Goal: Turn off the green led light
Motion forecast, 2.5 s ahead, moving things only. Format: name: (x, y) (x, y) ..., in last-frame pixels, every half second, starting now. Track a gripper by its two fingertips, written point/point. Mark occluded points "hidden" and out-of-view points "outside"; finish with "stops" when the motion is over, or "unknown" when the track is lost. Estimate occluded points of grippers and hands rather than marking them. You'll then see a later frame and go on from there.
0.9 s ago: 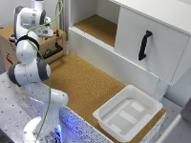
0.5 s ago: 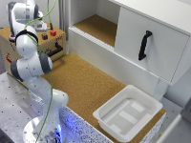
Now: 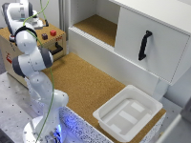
gripper: (33, 32)/(22, 34) (28, 36)/(23, 37) (27, 39)/(27, 39) (28, 35)/(28, 35) (32, 28)/(30, 28) (41, 30)/(31, 27)

